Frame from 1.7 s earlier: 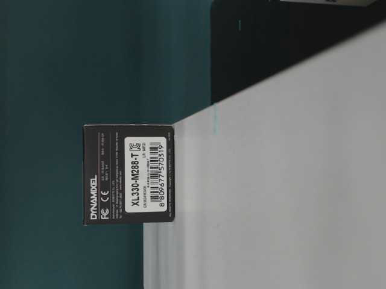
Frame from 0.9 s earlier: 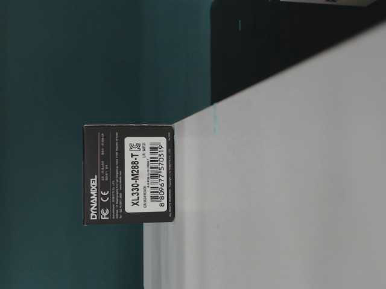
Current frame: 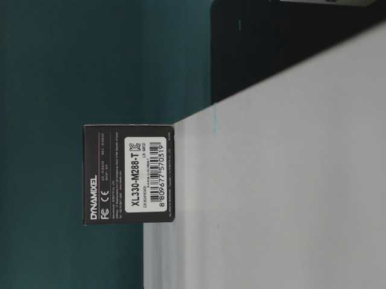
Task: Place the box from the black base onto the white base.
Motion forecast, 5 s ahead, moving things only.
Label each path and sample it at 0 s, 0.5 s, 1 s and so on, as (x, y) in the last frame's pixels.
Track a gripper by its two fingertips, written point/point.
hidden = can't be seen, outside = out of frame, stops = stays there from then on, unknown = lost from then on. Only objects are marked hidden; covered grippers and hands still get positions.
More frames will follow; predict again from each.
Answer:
black Dynamixel box: (330, 2) (330, 2) (330, 2) (330, 2) (330, 2) (332, 3) (333, 5) (332, 5) (279, 7) (129, 26) (62, 80)
black robot gripper: outside outside outside outside outside outside outside outside outside (93, 33)/(75, 39) (99, 78)/(81, 76)

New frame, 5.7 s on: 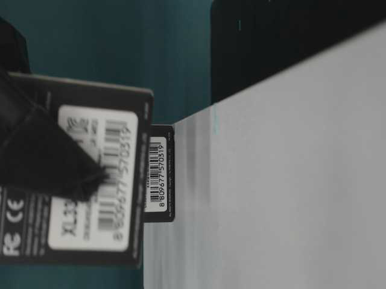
black Dynamixel box: (68, 173) (107, 186) (131, 194) stops
black robot gripper: (111, 176)/(93, 158) (149, 190)/(126, 169) (175, 196)/(148, 175) (207, 192)/(153, 165) (105, 189)/(68, 163) (19, 188)/(0, 163) outside outside outside outside outside

